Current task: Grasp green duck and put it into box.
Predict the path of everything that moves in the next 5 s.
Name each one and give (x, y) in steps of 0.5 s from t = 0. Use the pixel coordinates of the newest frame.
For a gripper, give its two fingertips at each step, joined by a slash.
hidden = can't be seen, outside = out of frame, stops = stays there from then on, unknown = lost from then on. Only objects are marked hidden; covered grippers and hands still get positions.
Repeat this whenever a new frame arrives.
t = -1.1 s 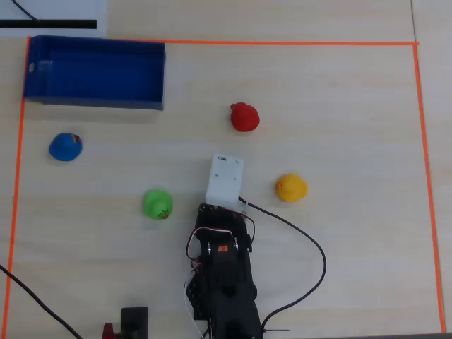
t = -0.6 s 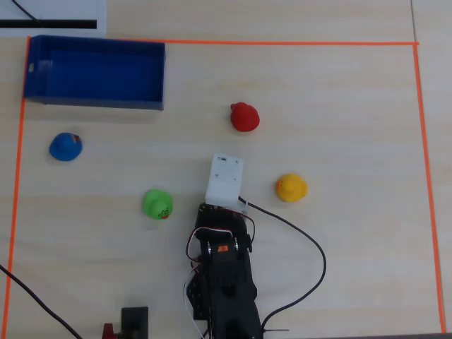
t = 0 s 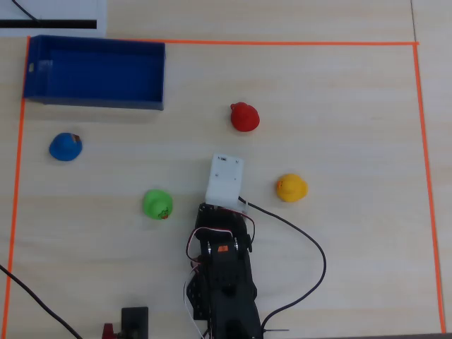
green duck: (157, 204) (157, 204) (157, 204) (157, 204) (157, 204) (174, 192) (130, 94) (124, 70) (138, 85) stops
gripper: (216, 208)/(211, 207) (219, 208)/(214, 207) (224, 204)/(216, 202) (174, 208)/(132, 204) (182, 212)/(144, 207) (180, 196)/(174, 194) (135, 97)/(128, 94) (126, 75)/(120, 72) (152, 67)/(123, 54) (206, 101)/(206, 101) (212, 177)/(212, 177)

